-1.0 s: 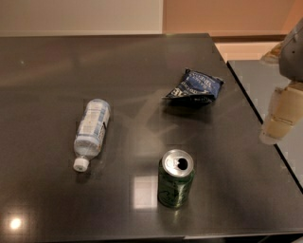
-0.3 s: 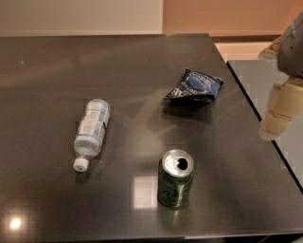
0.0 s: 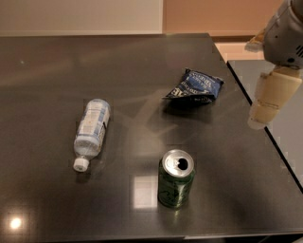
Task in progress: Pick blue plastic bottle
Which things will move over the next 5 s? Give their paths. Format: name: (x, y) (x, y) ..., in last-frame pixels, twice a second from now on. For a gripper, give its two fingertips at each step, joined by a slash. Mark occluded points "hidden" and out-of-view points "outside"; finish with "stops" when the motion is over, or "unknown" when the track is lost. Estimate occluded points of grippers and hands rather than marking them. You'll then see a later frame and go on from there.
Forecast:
robot gripper: (246, 48)/(255, 127) (210, 41)/(234, 116) (174, 41)/(212, 112) (144, 49)/(196, 107) (119, 56)/(182, 103) (99, 61)/(169, 101) (87, 64)/(159, 98) (75, 67)/(149, 96) (59, 76)/(136, 100) (53, 95)/(128, 109) (51, 112)/(125, 116)

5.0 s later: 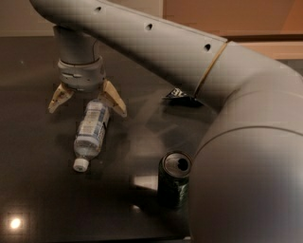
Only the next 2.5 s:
clear plastic bottle with blue label: (92, 133) (92, 133) (92, 133) (93, 134) (92, 131) (79, 109)
robot gripper: (51, 112)/(125, 116) (55, 121)/(127, 122) (62, 130)/(124, 130) (75, 133)/(113, 133) (78, 131)/(109, 132) (63, 108)/(98, 111)

